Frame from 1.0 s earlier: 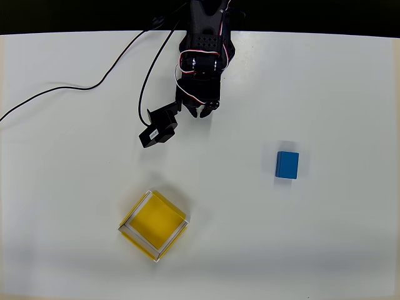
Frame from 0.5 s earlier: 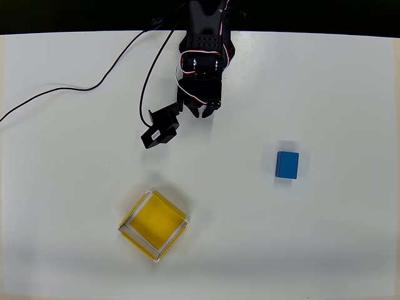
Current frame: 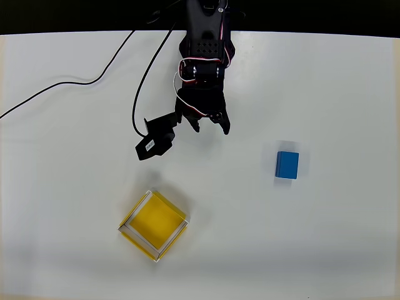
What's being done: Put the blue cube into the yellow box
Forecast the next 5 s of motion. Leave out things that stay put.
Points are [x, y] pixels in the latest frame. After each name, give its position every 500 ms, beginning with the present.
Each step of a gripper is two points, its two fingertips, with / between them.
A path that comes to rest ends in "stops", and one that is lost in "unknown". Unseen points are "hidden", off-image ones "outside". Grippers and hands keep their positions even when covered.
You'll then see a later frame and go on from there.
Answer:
blue cube: [287, 165] hidden hidden hidden hidden hidden [282, 167] [257, 186] [206, 208] [172, 219] [162, 222]
gripper: [199, 133]/[223, 136] [224, 164]/[258, 171] [254, 172]/[287, 178] [268, 169]/[299, 174] [272, 165]/[300, 168] [276, 168]/[298, 170] [278, 162]/[293, 163] [254, 181]/[270, 181] [192, 210]/[210, 212] [144, 232]/[162, 236] [131, 231]/[147, 236]

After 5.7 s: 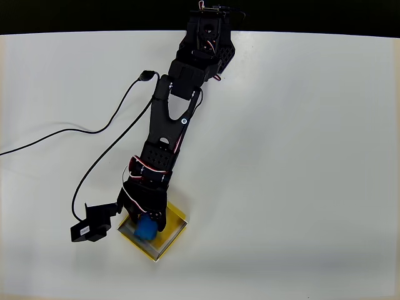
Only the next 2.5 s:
blue cube: [147, 227] [152, 219] stops
gripper: [137, 224]/[156, 231] [144, 236]/[168, 242] [164, 200]/[187, 204] [199, 158]/[202, 158] [196, 134]/[196, 134] [197, 116]/[197, 116]

